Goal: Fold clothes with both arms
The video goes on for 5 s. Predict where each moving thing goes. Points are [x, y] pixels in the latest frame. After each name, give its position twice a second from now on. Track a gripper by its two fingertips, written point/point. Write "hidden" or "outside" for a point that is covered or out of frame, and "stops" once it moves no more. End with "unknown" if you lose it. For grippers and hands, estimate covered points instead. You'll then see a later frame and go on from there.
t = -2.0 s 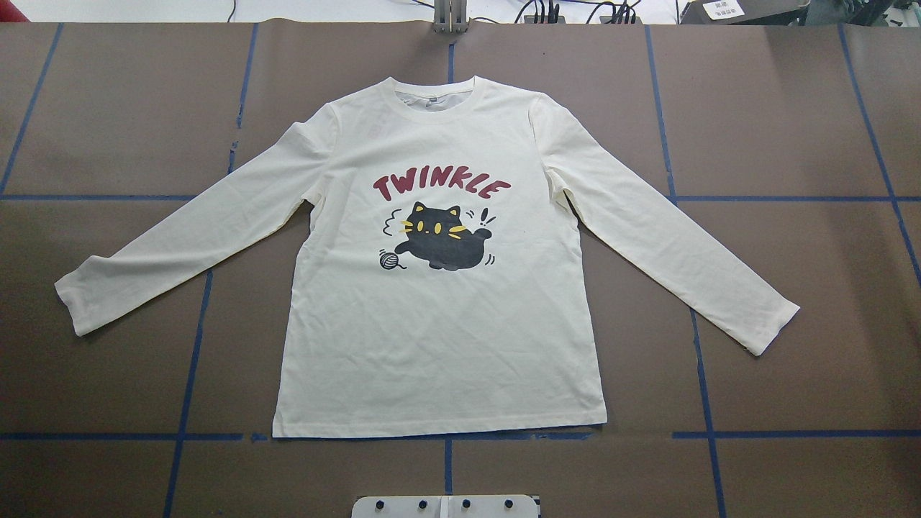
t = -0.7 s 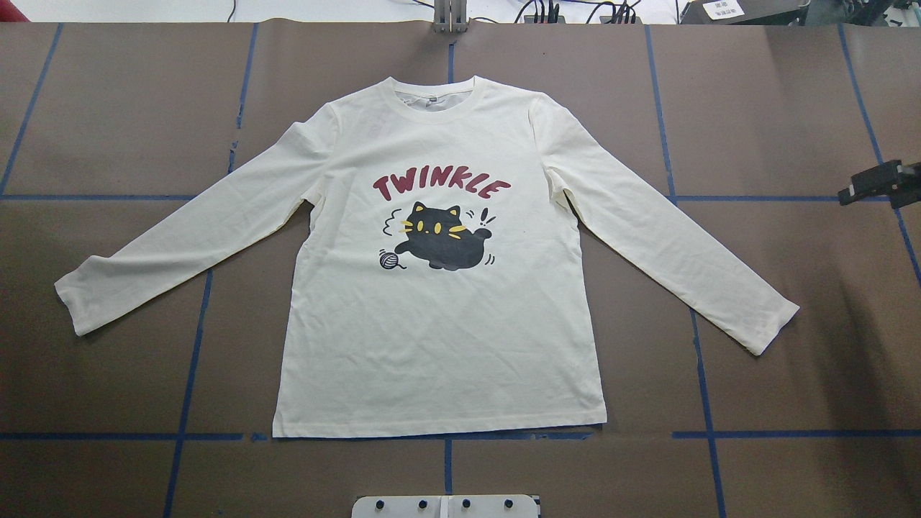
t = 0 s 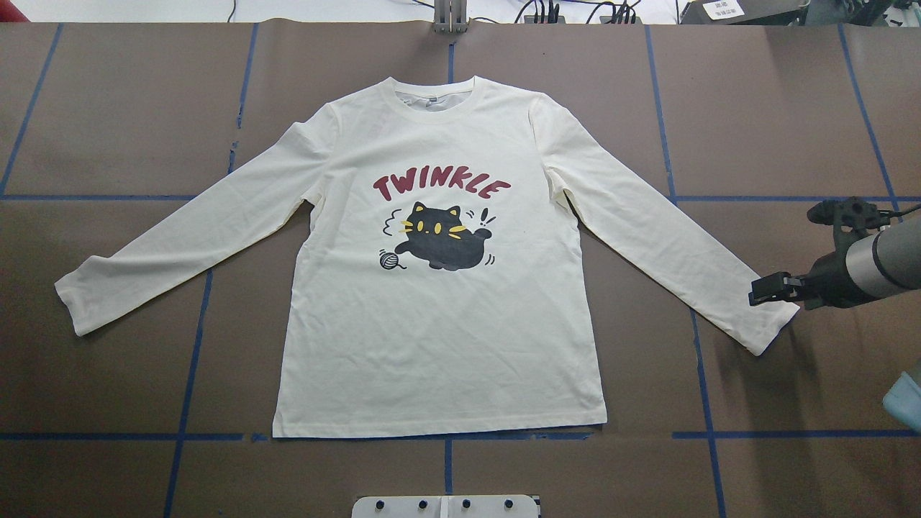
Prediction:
white long-sleeve shirt: [436, 260] [436, 260] [435, 260] [434, 260] [433, 259] [425, 255] [414, 256] [408, 259] stops
robot's right gripper: [753, 298]/[805, 302] [744, 324]/[796, 325] [746, 330]/[784, 331] [759, 325]/[765, 325] [745, 288]/[747, 288] [635, 168]/[636, 168] [504, 92]/[506, 92] [362, 138]/[363, 138] [284, 206]/[303, 202] [286, 205]/[342, 202] [398, 149]/[455, 154]

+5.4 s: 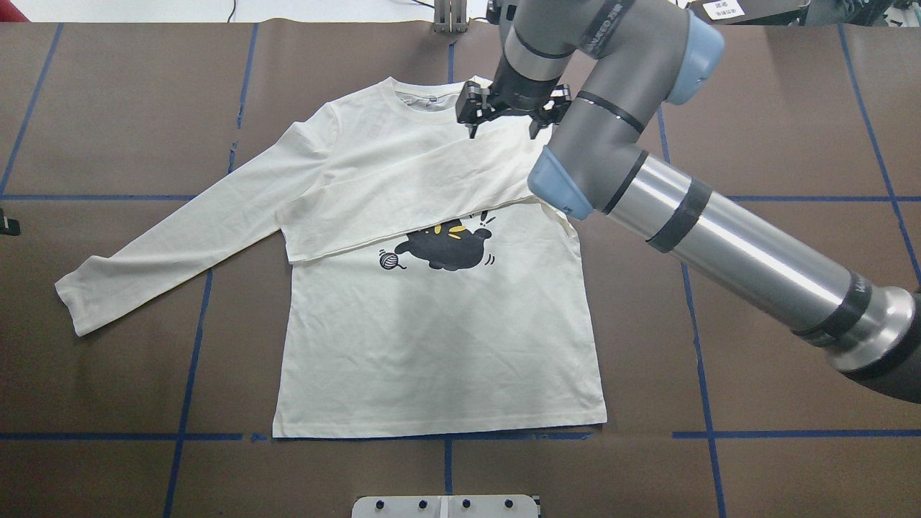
white long-sleeve shirt: [407, 263] [407, 263] [407, 263] [407, 263] [407, 263] [408, 263] [413, 260] [429, 260] [438, 262] stops
robot's left gripper: outside/[50, 249] [54, 316]/[107, 295] [49, 320]/[99, 301] [54, 318]/[96, 303] [74, 312]/[91, 306] [94, 302]/[95, 302] [154, 217]/[155, 216] [292, 123]/[292, 122] [455, 136]/[455, 135] [530, 197]/[531, 196] [529, 236]/[558, 222]
robot's right gripper: [531, 133]/[585, 130] [628, 129]/[680, 124] [635, 128]/[687, 123] [635, 129]/[687, 123] [636, 127]/[687, 122] [653, 132]/[705, 127] [718, 168]/[772, 165] [750, 190]/[805, 188] stops

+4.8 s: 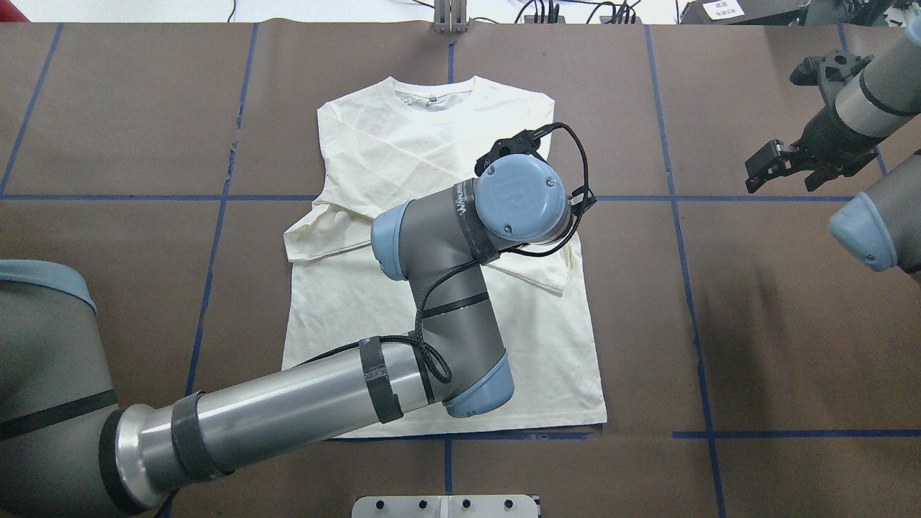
robot's left gripper: [550, 223]/[556, 220] [499, 241]/[551, 222] [390, 236]/[448, 229] [278, 238]/[341, 241] [264, 236]/[328, 239] [262, 232]/[327, 236] [261, 232]/[326, 236] [260, 233]/[324, 237] [244, 289]/[306, 279] [273, 408]/[327, 385] [270, 425]/[322, 402]
robot's right gripper: [750, 189]/[804, 187] [738, 186]/[793, 184] [652, 241]/[707, 245] [584, 357]/[639, 361] [569, 405]/[624, 410] [579, 410]/[611, 414] [587, 407]/[606, 409] [593, 407]/[594, 407] [587, 391]/[588, 391] [603, 363]/[605, 364] [609, 364]/[610, 364]

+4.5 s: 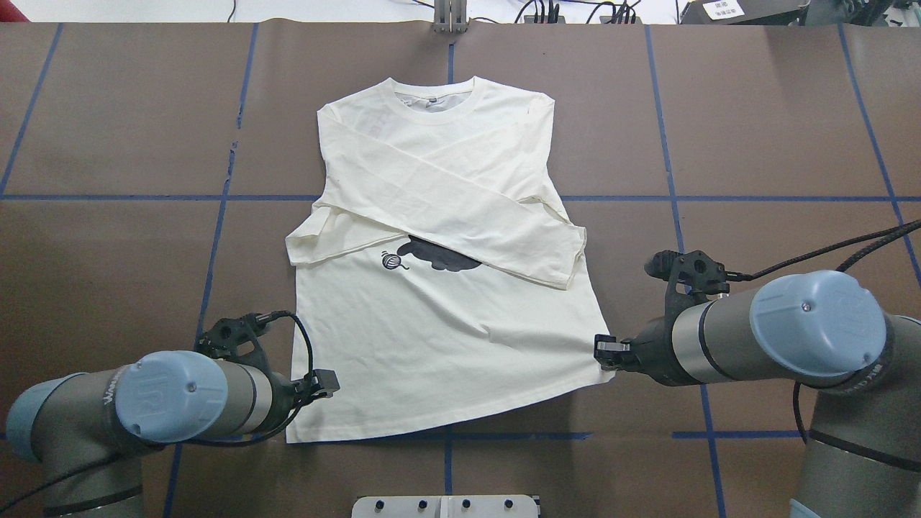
white long-sleeve shirt: [440, 262] [441, 261] [442, 260] [442, 260] [442, 260] [441, 261] [440, 263] [440, 275] [442, 320] [440, 300] [438, 265]
robot's left gripper: [273, 407]/[327, 385] [270, 425]/[322, 402] [280, 438]/[330, 417] [287, 443]/[332, 424] [289, 438]/[328, 422] [297, 432]/[320, 423] [307, 428]/[309, 427] [296, 430]/[298, 430] [280, 461]/[282, 461] [284, 472]/[286, 472] [290, 360]/[292, 359]
robot's right gripper: [603, 363]/[605, 364] [609, 364]/[610, 364] [608, 364]/[609, 364] [606, 364]/[608, 364] [605, 363]/[606, 364] [604, 363]/[606, 363] [604, 364]/[606, 365] [614, 377]/[615, 377] [617, 438]/[618, 439] [599, 426]/[601, 426] [572, 300]/[573, 300]

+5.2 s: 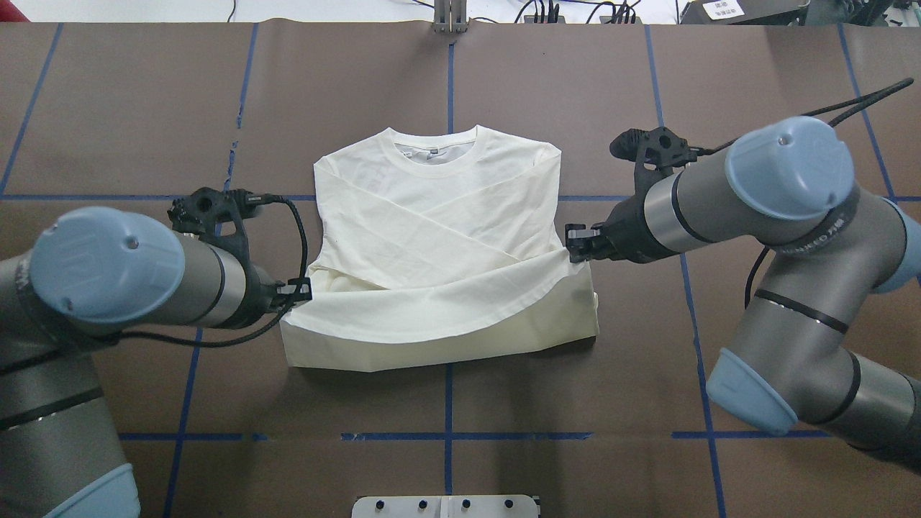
white long-sleeve shirt: [437, 253] [436, 237] [434, 221] [432, 212] [430, 208] [429, 210] [429, 210] [429, 210] [429, 210] [429, 213] [457, 245]
robot's left gripper: [286, 314]/[288, 314] [277, 215]/[279, 215] [284, 161]/[286, 161] [275, 149]/[277, 149] [281, 145]/[283, 145] [285, 145]/[287, 145] [263, 146]/[309, 140] [263, 141]/[317, 134] [266, 143]/[321, 135] stops
robot's right gripper: [572, 259]/[574, 260] [579, 178]/[580, 178] [568, 150]/[570, 151] [566, 132]/[568, 132] [564, 131]/[566, 131] [554, 137]/[565, 138] [538, 140]/[583, 147] [540, 208]/[589, 214] [543, 246]/[585, 251] [563, 265]/[566, 265] [583, 349]/[586, 349]

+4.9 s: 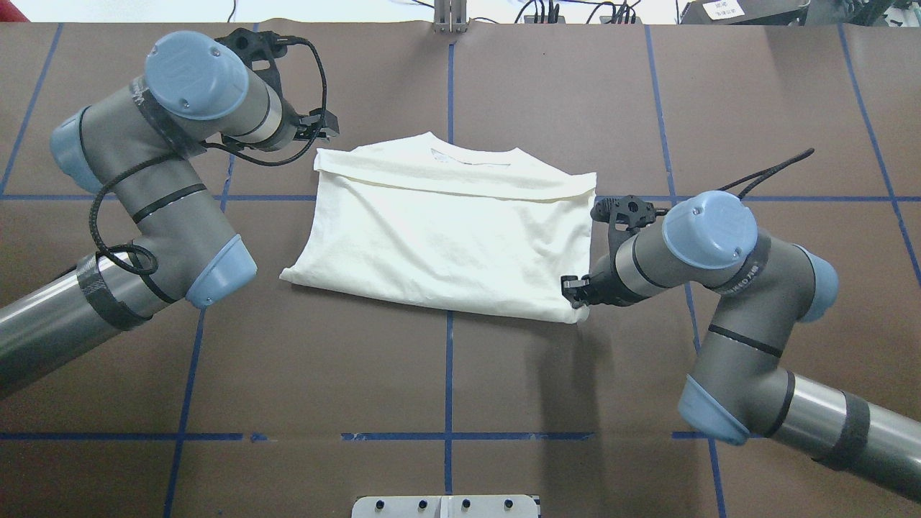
white long-sleeve shirt: [448, 230] [496, 309] [515, 339] [515, 340] [517, 340] [518, 340] [496, 327] [462, 288] [446, 261] stops
robot's left gripper: [269, 145]/[324, 138] [278, 151]/[333, 144] [305, 197]/[359, 188] [322, 276]/[367, 259] [344, 326]/[384, 307] [365, 320]/[373, 317] [355, 288]/[357, 287] [354, 190]/[355, 190] [386, 139]/[389, 139] [334, 119]/[375, 112] [273, 121]/[328, 118]
robot's right gripper: [580, 329]/[582, 329] [600, 453]/[602, 453] [575, 474]/[607, 471] [550, 337]/[605, 342] [554, 298]/[608, 306] [556, 294]/[609, 303] [557, 293]/[611, 302] [562, 290]/[616, 298] [567, 285]/[620, 295] [565, 288]/[619, 297] [518, 322]/[577, 319]

